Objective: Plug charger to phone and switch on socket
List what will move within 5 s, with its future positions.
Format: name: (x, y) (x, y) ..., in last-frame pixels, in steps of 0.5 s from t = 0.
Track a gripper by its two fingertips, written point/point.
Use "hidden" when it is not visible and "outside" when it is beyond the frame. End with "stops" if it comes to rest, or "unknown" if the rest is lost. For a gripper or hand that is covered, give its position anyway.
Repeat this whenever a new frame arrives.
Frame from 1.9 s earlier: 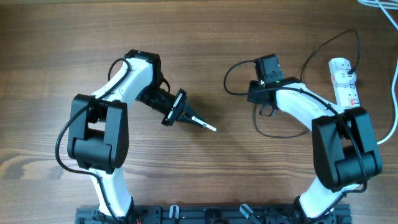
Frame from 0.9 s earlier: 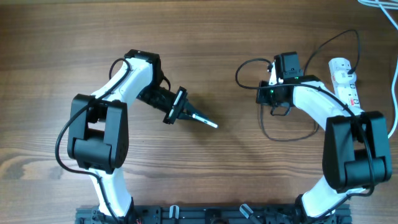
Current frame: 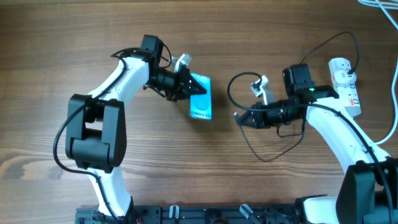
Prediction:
Galaxy S25 phone with turquoise screen: (200, 96) (194, 69) (201, 52) (209, 41) (213, 34) (215, 31) (215, 30) stops
black charger cable: (300, 101) (294, 101) (291, 93) (290, 87) (291, 84) (293, 82) stops
robot's left gripper: (205, 92)/(206, 92) (199, 63)/(199, 63) (210, 45)/(210, 44) (213, 30)/(213, 29) (217, 26)/(217, 25) (230, 27)/(230, 26) (224, 23)/(224, 23) (220, 21)/(221, 20) stops
robot's right gripper: (238, 123)/(239, 123) (228, 127)/(228, 127) (220, 104)/(220, 104) (219, 90)/(219, 90) (226, 81)/(226, 81) (228, 79)/(228, 79) (231, 74)/(231, 74) stops

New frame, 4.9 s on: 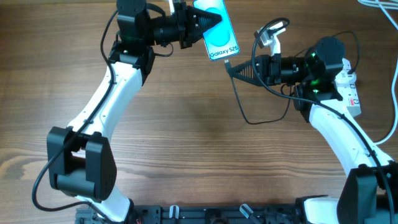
Galaxy S25 phone with turquoise screen: (216, 28) (217, 29) (218, 30) (218, 31) (219, 31) (222, 36) (226, 45) (231, 55) (232, 59) (230, 74) (227, 91)
black charger cable: (293, 80) (293, 80) (293, 80) (292, 81) (293, 80) (294, 82) (293, 87) (292, 91) (291, 91) (292, 94) (292, 97)
robot's left gripper: (220, 20)/(220, 19) (220, 21)/(220, 20) (223, 21)/(223, 21) (222, 24)/(222, 24) (224, 25)/(224, 24) (224, 24)/(224, 23) (242, 48)/(242, 48) (237, 49)/(237, 48) (234, 50)/(238, 45) (196, 52)/(203, 36) (161, 83)/(184, 69)
robot's right gripper: (231, 72)/(230, 72) (230, 72)/(230, 72) (231, 71)/(231, 71) (229, 72)/(229, 72) (232, 68)/(232, 68) (232, 66)/(232, 66) (233, 76)/(229, 71) (232, 75)/(230, 73) (227, 72)/(227, 72) (232, 88)/(233, 88) (223, 107)/(224, 107)

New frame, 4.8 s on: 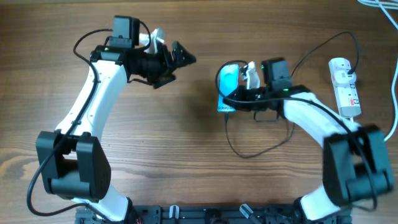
Galaxy S25 phone with turquoise screen: (228, 88) (225, 95) stops
robot's left gripper: (176, 76)/(195, 60) (156, 86)/(180, 72) (156, 86)/(180, 72) (156, 86)/(180, 72) (156, 86)/(180, 72) (156, 86)/(180, 72) (152, 81)/(178, 67) (122, 77)/(153, 65) (126, 80)/(150, 71) (131, 116)/(154, 108) (128, 133)/(151, 125)
robot's right gripper: (225, 101)/(225, 101) (221, 108)/(226, 109) (218, 107)/(227, 109) (225, 103)/(239, 106) (242, 94)/(268, 95) (248, 89)/(275, 89) (246, 82)/(274, 82) stops

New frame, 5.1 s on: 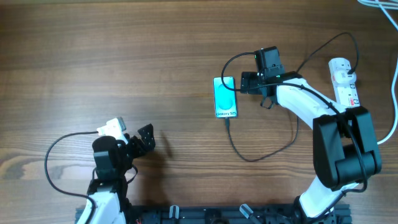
robot's left gripper: (128, 135)/(151, 127) (122, 131)/(147, 126) (115, 118)/(146, 120) (106, 119)/(138, 118) stops
robot's right gripper: (246, 82)/(274, 82) (246, 82)/(274, 82) (246, 82)/(274, 82) (246, 82)/(274, 82) (246, 82)/(274, 82) (248, 70)/(277, 71) (271, 53)/(307, 55) (266, 104)/(296, 103) (261, 127)/(288, 120) (263, 130)/(292, 122) (271, 121)/(304, 111)

